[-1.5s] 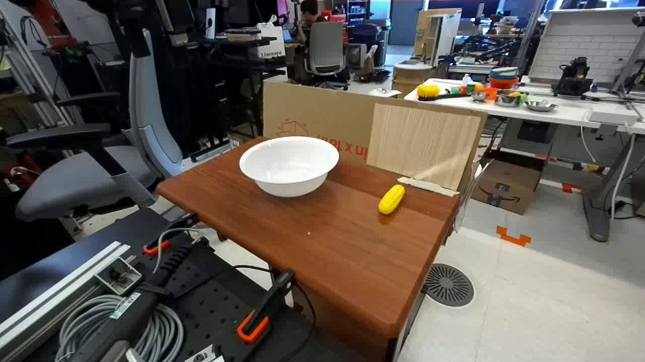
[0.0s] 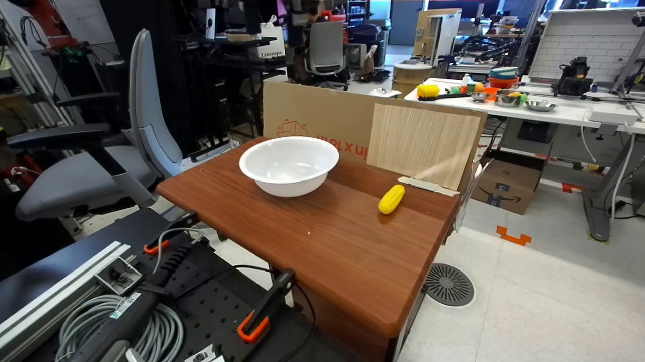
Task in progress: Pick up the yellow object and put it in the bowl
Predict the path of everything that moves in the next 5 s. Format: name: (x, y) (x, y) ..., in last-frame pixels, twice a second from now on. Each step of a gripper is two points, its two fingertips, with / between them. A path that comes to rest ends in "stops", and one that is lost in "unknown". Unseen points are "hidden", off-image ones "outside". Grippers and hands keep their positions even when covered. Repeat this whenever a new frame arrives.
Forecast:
yellow toy corn cob: (391, 199) (391, 199) (391, 199) (391, 199) (391, 199) (391, 199) (391, 199) (392, 199) (390, 179) (361, 127) (319, 131)
gripper: (295, 46)/(256, 34) (373, 91)/(342, 70) (403, 126)/(377, 100) (408, 131)/(377, 107) (411, 152)/(384, 128) (412, 192)/(388, 165) (405, 209)/(384, 181) (400, 216)/(386, 194) (399, 193)/(393, 185) (371, 132)/(365, 124) (327, 136)/(322, 129)

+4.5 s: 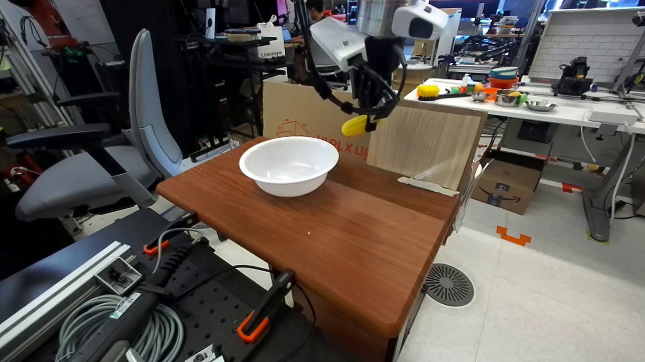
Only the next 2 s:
yellow toy corn cob: (359, 124) (316, 131) (283, 143) (284, 157) (294, 169)
gripper: (367, 130)/(361, 123) (324, 136)/(319, 130) (290, 149)/(286, 143) (291, 163)/(287, 156) (296, 154)/(288, 135)

